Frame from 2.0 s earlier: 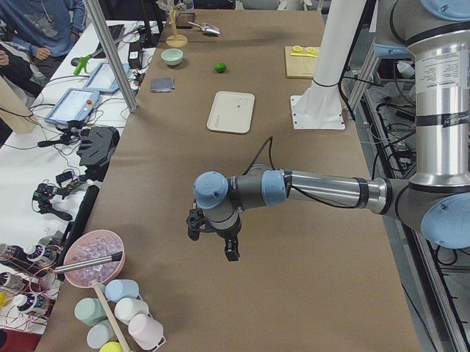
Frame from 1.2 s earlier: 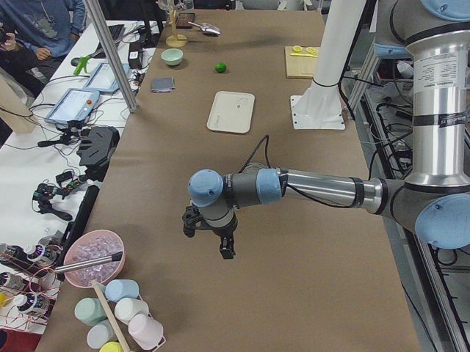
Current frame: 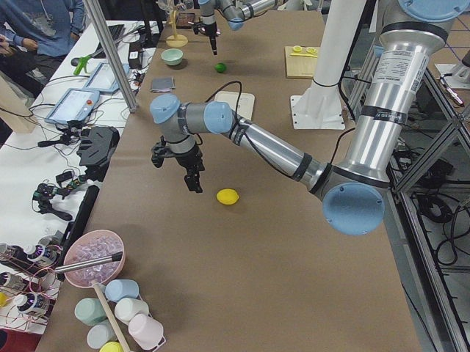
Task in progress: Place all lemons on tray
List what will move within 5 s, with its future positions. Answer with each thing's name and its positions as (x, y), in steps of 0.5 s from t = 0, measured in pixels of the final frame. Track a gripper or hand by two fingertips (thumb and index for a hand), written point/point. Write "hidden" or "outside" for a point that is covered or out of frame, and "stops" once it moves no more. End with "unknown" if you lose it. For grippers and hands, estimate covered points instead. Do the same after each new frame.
yellow lemon: (228, 197) (228, 197) (228, 197) (228, 197) (228, 197) (228, 197) (226, 192) (218, 175) (210, 158) (213, 138) (218, 119)
green lime: (220, 67) (220, 67) (220, 67) (220, 68) (219, 68) (219, 71) (221, 78) (226, 86) (232, 95) stops
left gripper: (198, 192)/(192, 189) (212, 193)/(210, 187) (220, 198)/(219, 191) (220, 200)/(221, 192) (219, 201)/(220, 192) (220, 203)/(221, 194) (222, 200)/(222, 191) (213, 182)/(211, 174) (205, 164)/(201, 157) (209, 144)/(205, 138) (216, 123)/(212, 117)
right gripper: (215, 55)/(214, 52) (215, 64)/(214, 61) (219, 70)/(218, 66) (220, 71)/(219, 67) (220, 72)/(219, 67) (221, 75)/(219, 70) (224, 80)/(218, 76) (225, 80)/(218, 76) (226, 79)/(219, 77) (225, 65)/(220, 63) (224, 48)/(221, 46)
hand of person in blue on the left: (35, 43)/(37, 47) outside outside outside outside (51, 28)/(56, 31) (50, 26)/(55, 30) (50, 24)/(55, 28) stops
hand of person in blue on the right: (72, 34)/(76, 40) (70, 34)/(75, 40) (70, 34)/(75, 40) (67, 29)/(71, 36) (63, 23)/(65, 32) (59, 19)/(60, 29) (58, 18)/(58, 28) stops

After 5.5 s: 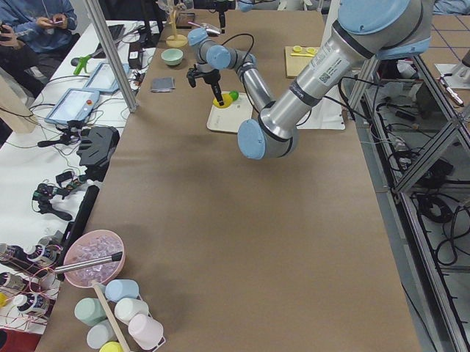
yellow lemon: (222, 100) (224, 107) (225, 114) (226, 120) stops
left gripper: (222, 105)/(218, 99) (223, 111)/(220, 105) (224, 117)/(221, 111) (225, 122)/(222, 117) (215, 137)/(212, 132) (206, 151)/(202, 147) (200, 175)/(196, 171) (204, 224)/(205, 220) (213, 256)/(216, 251) (228, 259)/(228, 253) (236, 264)/(235, 259)

